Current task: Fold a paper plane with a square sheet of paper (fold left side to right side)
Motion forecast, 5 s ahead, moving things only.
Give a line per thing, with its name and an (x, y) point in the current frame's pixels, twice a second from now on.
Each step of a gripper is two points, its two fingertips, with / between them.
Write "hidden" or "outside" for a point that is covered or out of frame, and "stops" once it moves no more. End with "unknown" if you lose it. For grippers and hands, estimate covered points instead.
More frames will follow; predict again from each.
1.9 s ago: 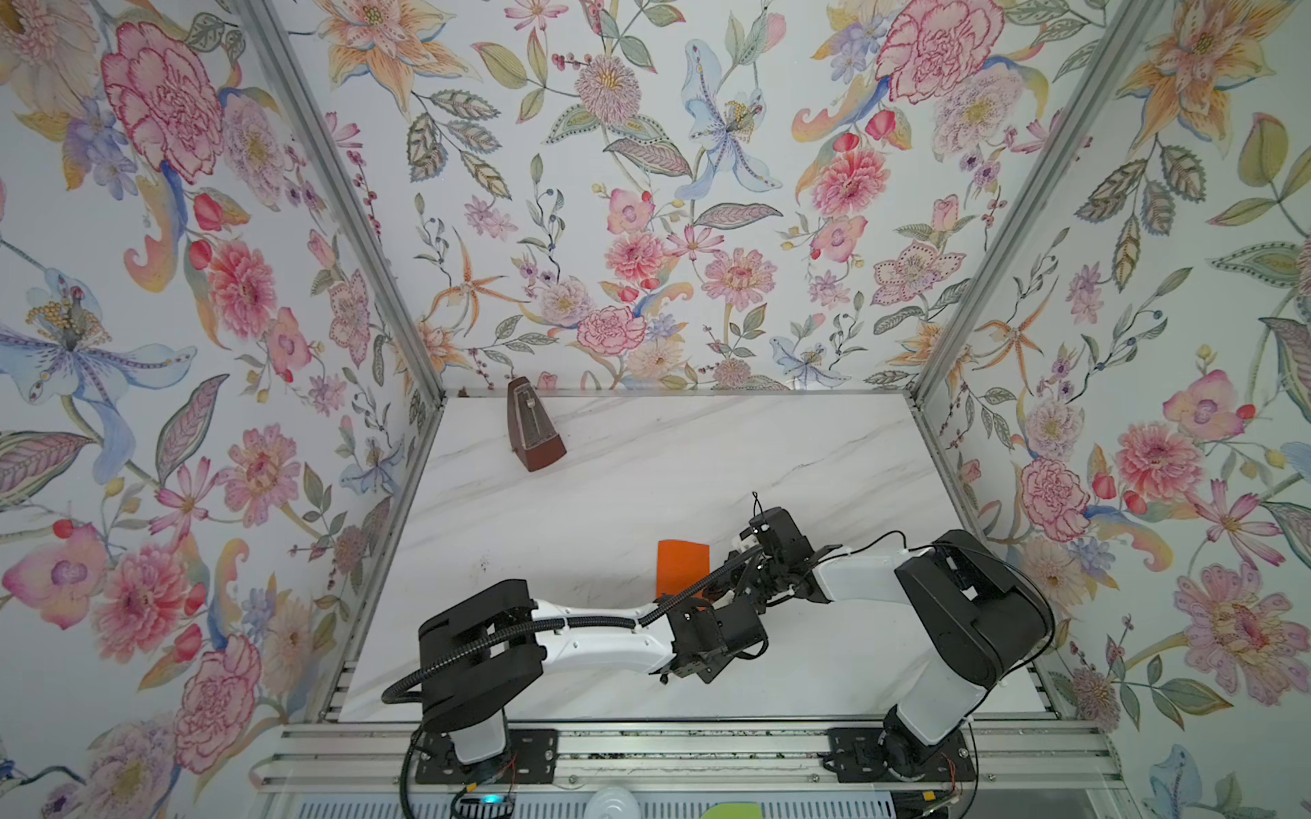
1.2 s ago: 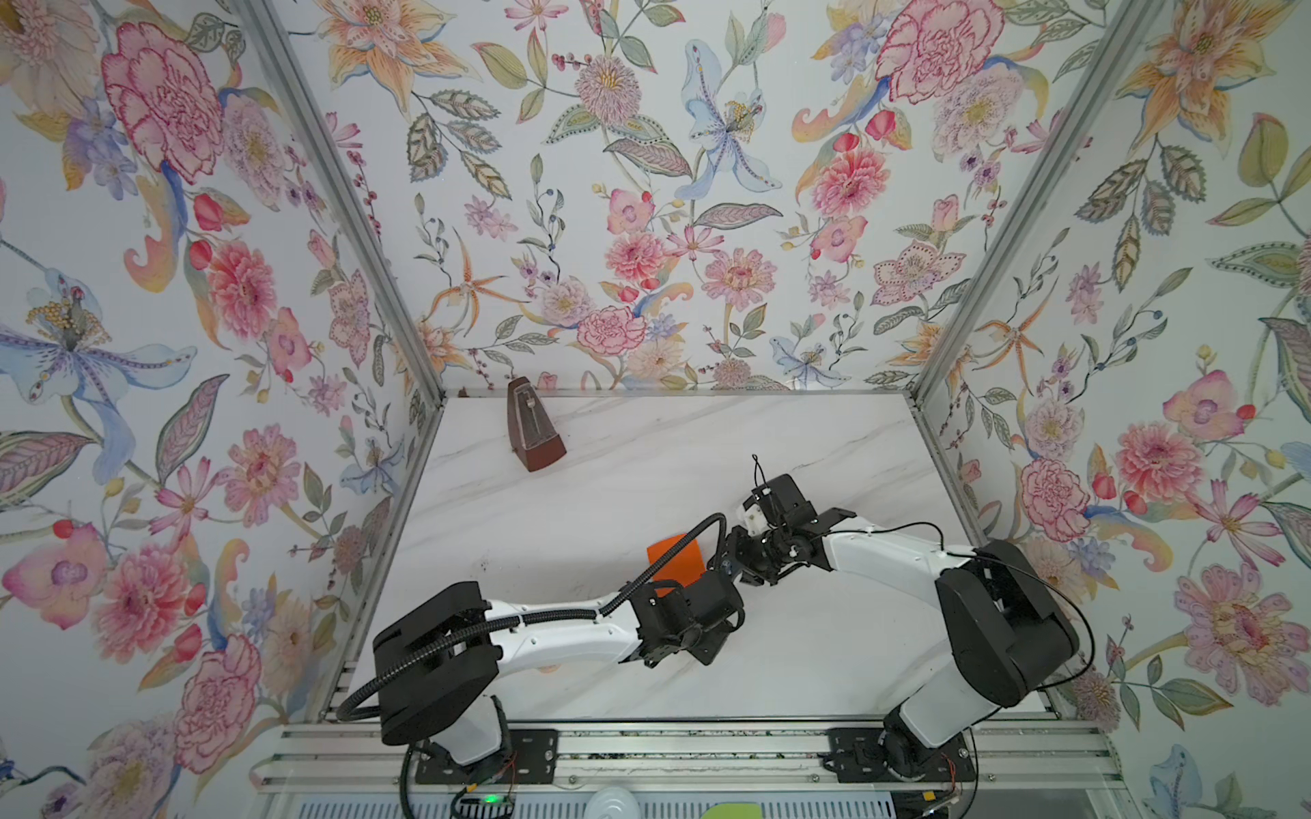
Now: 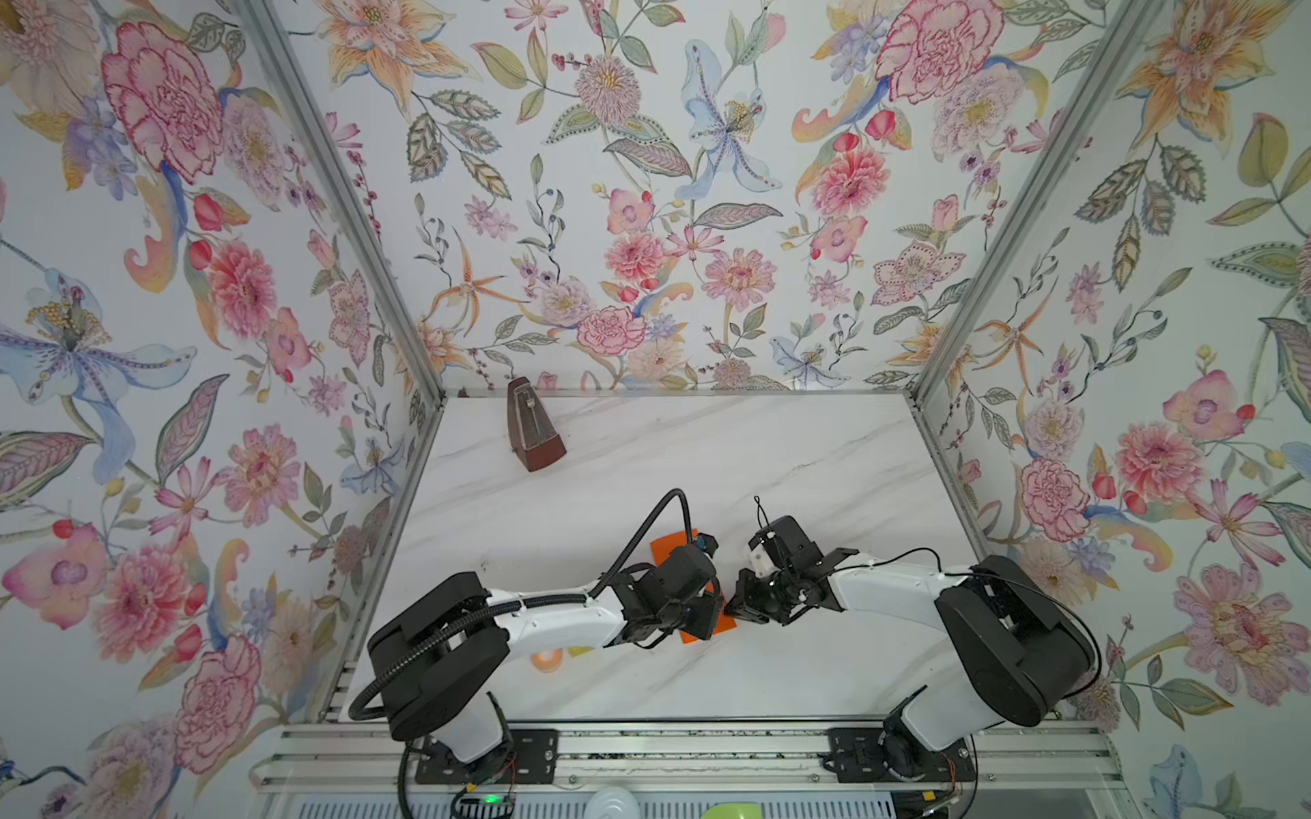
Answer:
robot's left gripper: (714, 608)/(714, 608) (688, 594)/(688, 594) stops
robot's right gripper: (725, 612)/(726, 612) (725, 612)/(725, 612) (725, 612)/(725, 612) (725, 612)/(725, 612) (725, 612)/(726, 612) (724, 607)/(729, 609) (696, 579)/(709, 589) (693, 585)/(702, 592) stops

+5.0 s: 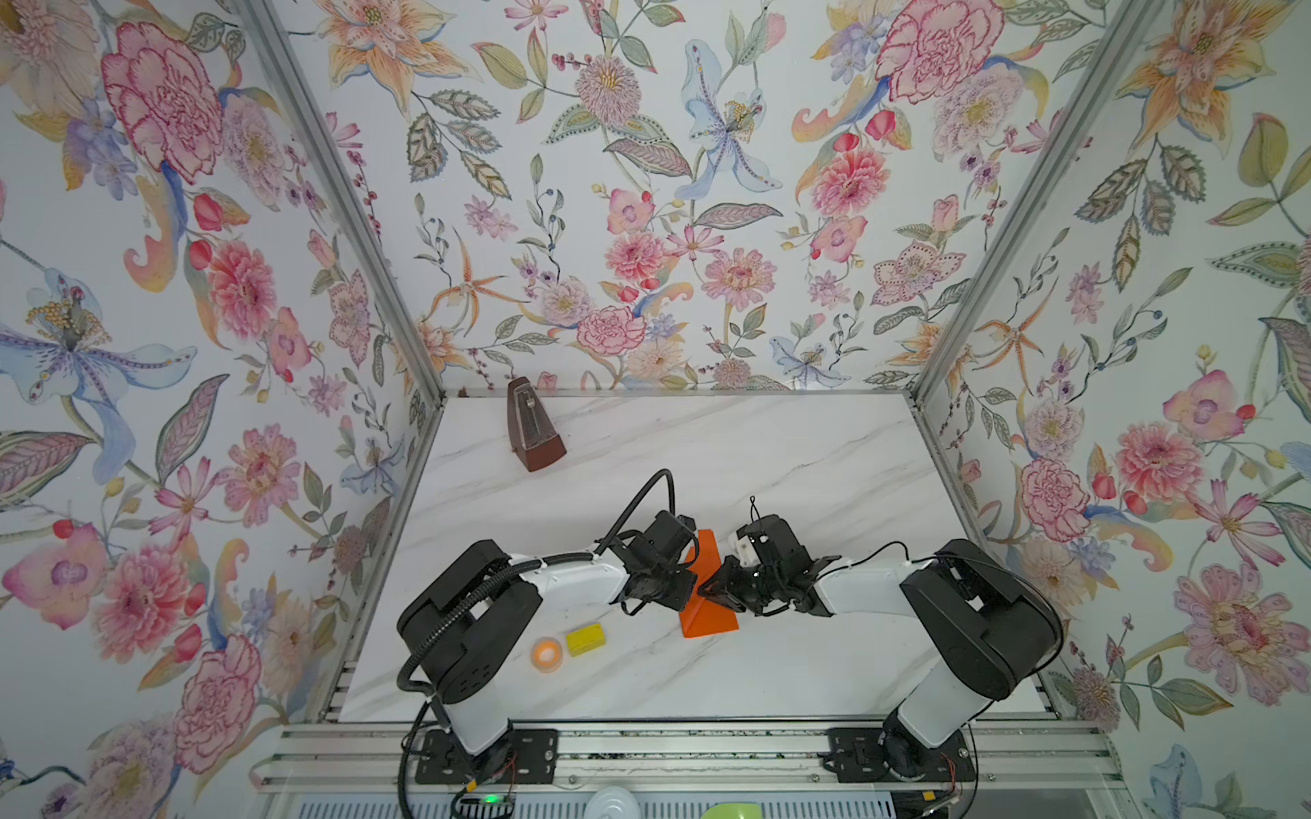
robot's right gripper: (698, 592)/(703, 595) (698, 591)/(703, 595) (699, 592)/(703, 595) (701, 593)/(705, 596) (700, 585)/(704, 588) (696, 595)/(700, 598) (715, 615)/(718, 617) (712, 583)/(713, 583) (713, 599)/(714, 599) (707, 607)/(707, 607) (687, 615)/(687, 616)

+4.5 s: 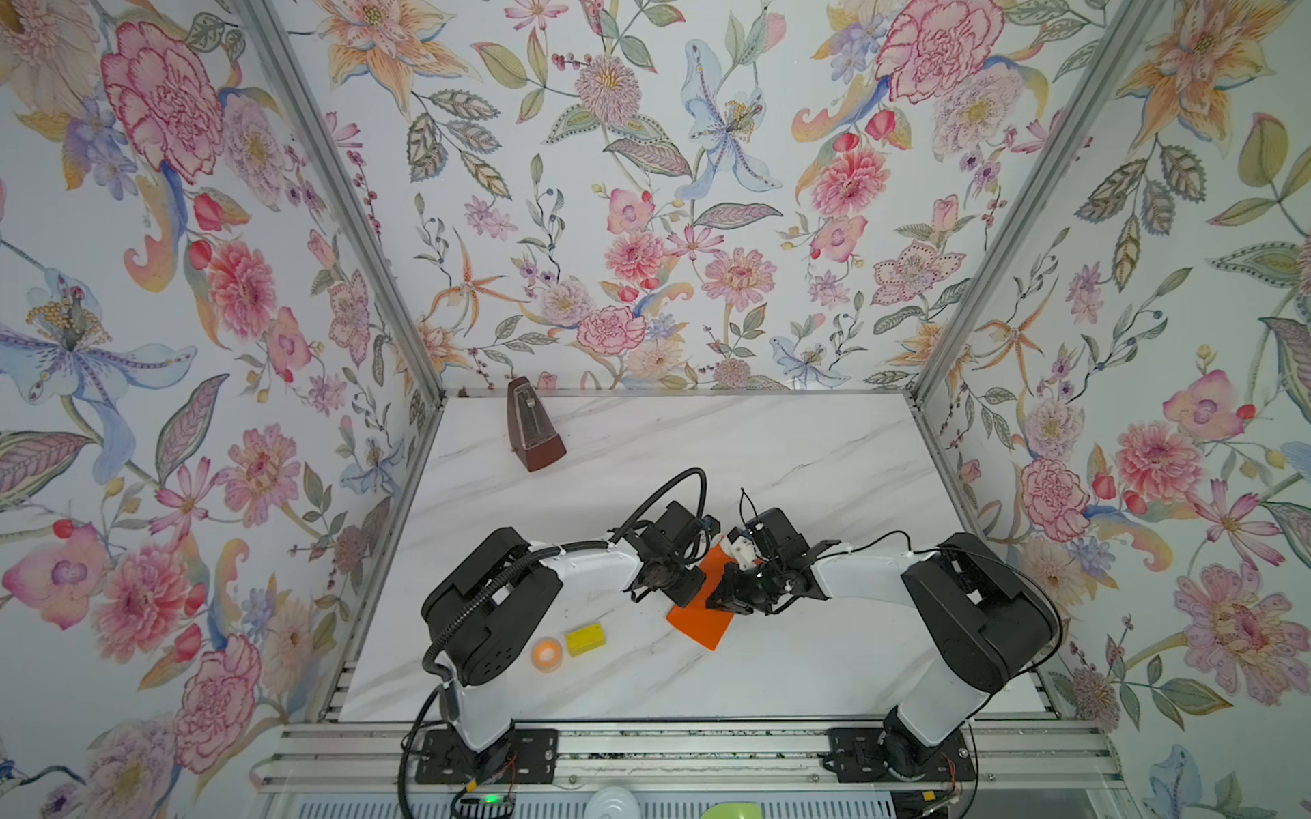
robot's left gripper: (690, 580)/(694, 584) (681, 568)/(686, 571) (683, 606)/(683, 606) (668, 617)/(668, 617) (639, 620)/(639, 620) (649, 601)/(649, 601) (667, 608)/(667, 608) (669, 612)/(669, 612) (668, 611)/(668, 611) (667, 612)/(667, 612) (664, 626)/(666, 626)
robot's right gripper: (707, 607)/(707, 607) (687, 615)/(687, 616) (685, 615)/(685, 615) (685, 614)/(686, 614) (686, 614)/(687, 614) (689, 614)/(689, 614) (693, 612)/(694, 613) (703, 612)/(704, 612) (750, 614)/(750, 614) (702, 608)/(703, 608) (695, 604)/(695, 604)

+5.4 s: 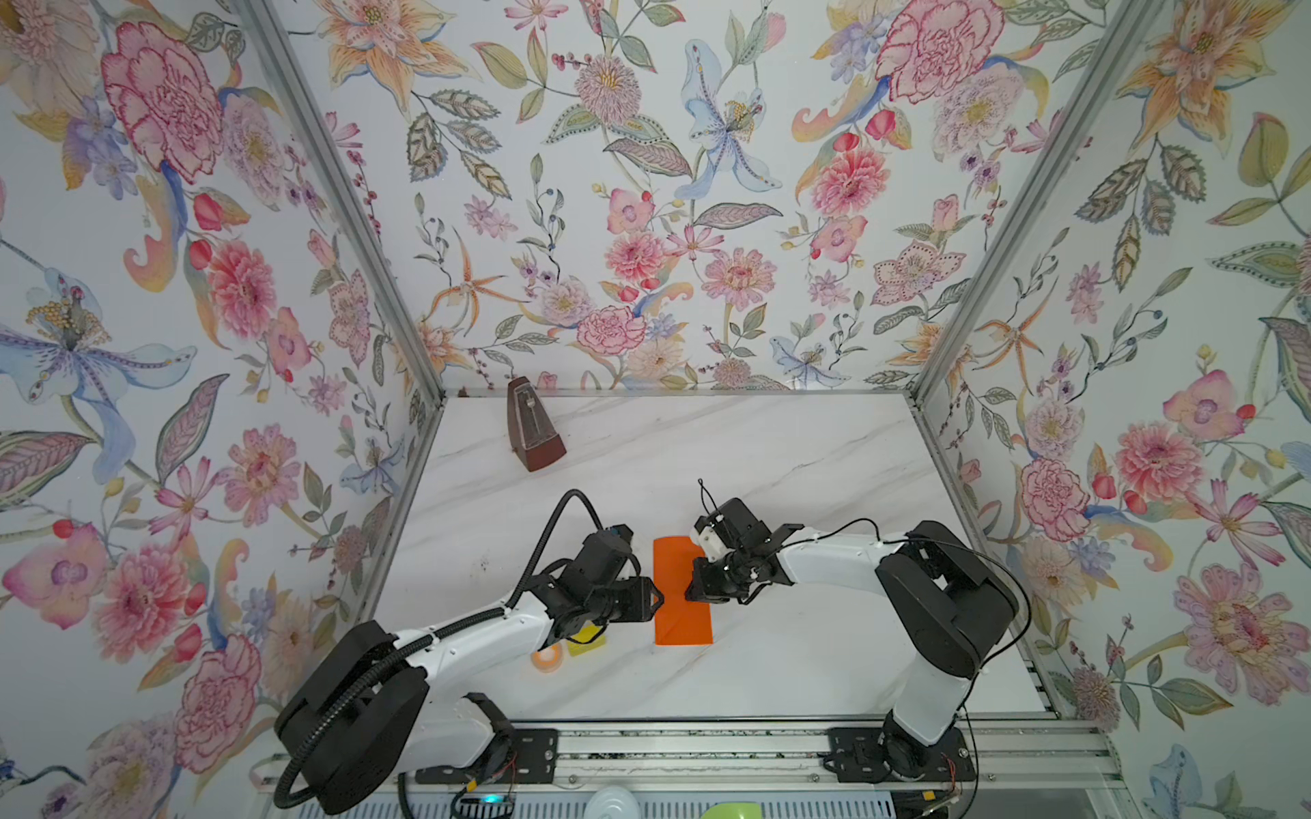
robot's left gripper: (644, 601)/(662, 600) (639, 566)/(661, 560) (660, 563)/(677, 559) (654, 589)/(671, 584) (653, 598)/(671, 593) (664, 603)/(675, 600) (661, 581)/(662, 581) (645, 571)/(656, 571) (641, 583)/(659, 581) (647, 599)/(670, 596) (660, 603)/(675, 600)
robot's right gripper: (686, 597)/(687, 597) (686, 598)/(686, 598) (684, 599)/(685, 599) (683, 599)/(685, 599) (685, 600)/(692, 601) (693, 602)/(699, 604) (701, 587)/(712, 591) (714, 566)/(725, 571) (697, 583)/(711, 588) (706, 591)/(710, 593) (706, 594)/(709, 595)

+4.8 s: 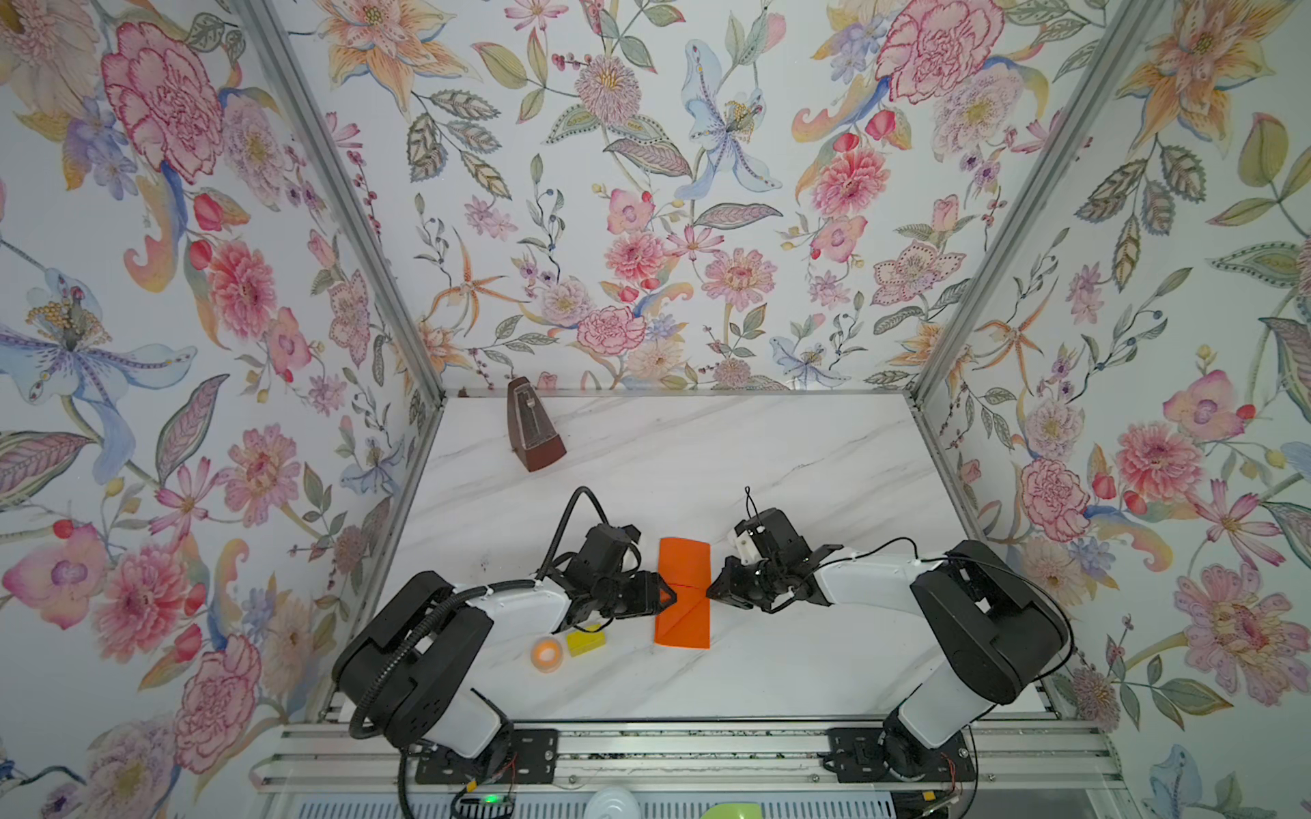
orange paper sheet: (682, 592) (675, 577) (657, 554) (650, 561) (652, 573) (639, 572) (625, 571) stops
robot's left gripper: (654, 603)/(676, 599) (665, 601)/(667, 601) (643, 550)/(643, 550) (713, 604)/(732, 619) (677, 546)/(701, 552) (603, 556)/(627, 554) (585, 561)/(610, 558) (585, 560)/(610, 557) (596, 588)/(601, 588) (601, 593)/(601, 593) (607, 591)/(607, 591)
robot's right gripper: (707, 593)/(710, 595) (705, 593)/(711, 595) (733, 567)/(749, 575) (767, 550)/(785, 561) (737, 561)/(755, 569) (664, 583)/(694, 584) (645, 582)/(663, 581) (648, 573)/(666, 573) (630, 577)/(665, 574) (628, 582)/(659, 580) (629, 580)/(640, 579)

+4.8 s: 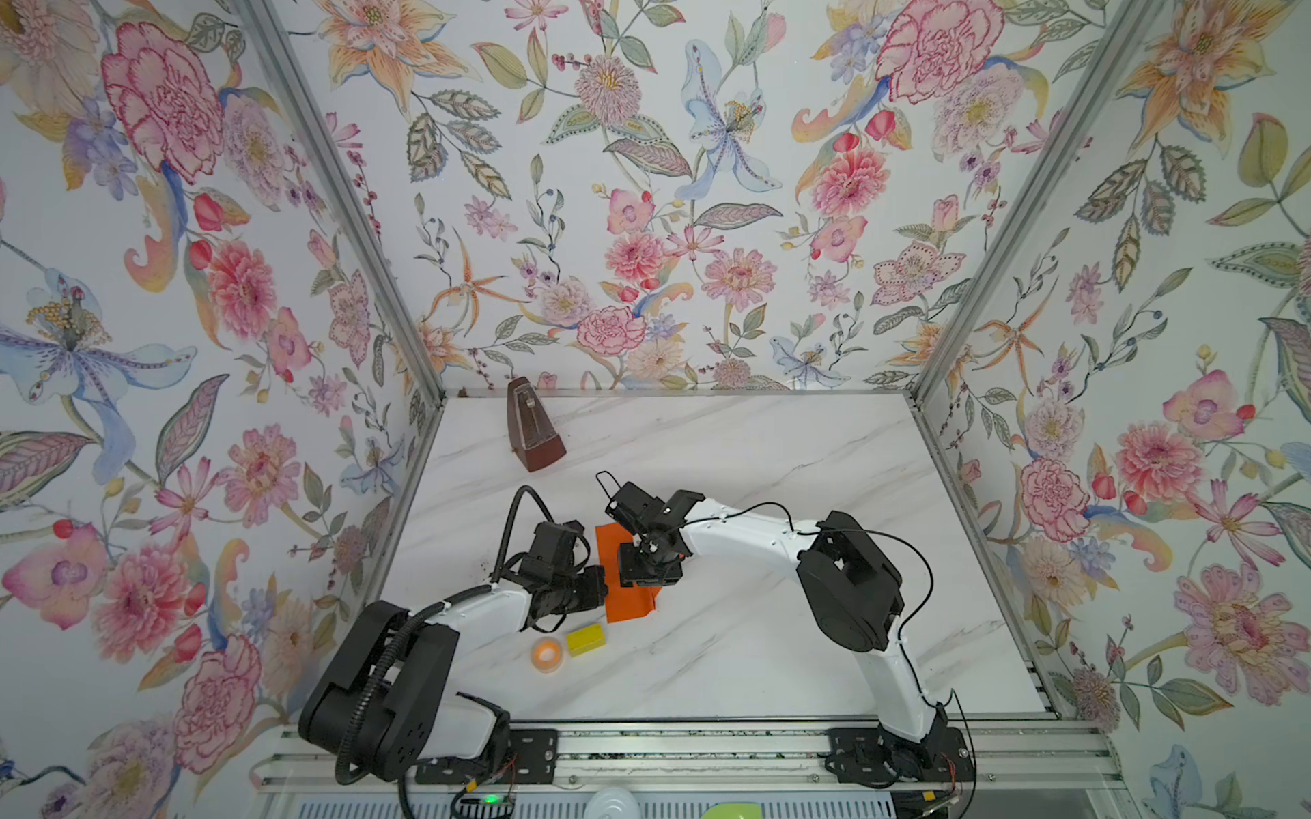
orange paper sheet: (629, 569) (625, 563) (645, 575) (666, 587) (678, 597) stops
robot's left gripper: (606, 591)/(606, 591) (603, 580)/(604, 580) (591, 538)/(597, 537) (605, 545)/(614, 544) (647, 561)/(650, 561) (662, 570)/(663, 570) (669, 576)/(669, 576) (672, 562)/(672, 562) stops
robot's right gripper: (621, 582)/(648, 581) (638, 571)/(638, 571) (662, 557)/(662, 557) (713, 594)/(731, 601) (701, 597)/(704, 598) (700, 632)/(703, 633) (685, 632)/(705, 618) (680, 686)/(694, 644) (675, 666)/(687, 635) (678, 655)/(683, 643) (673, 668)/(688, 634)

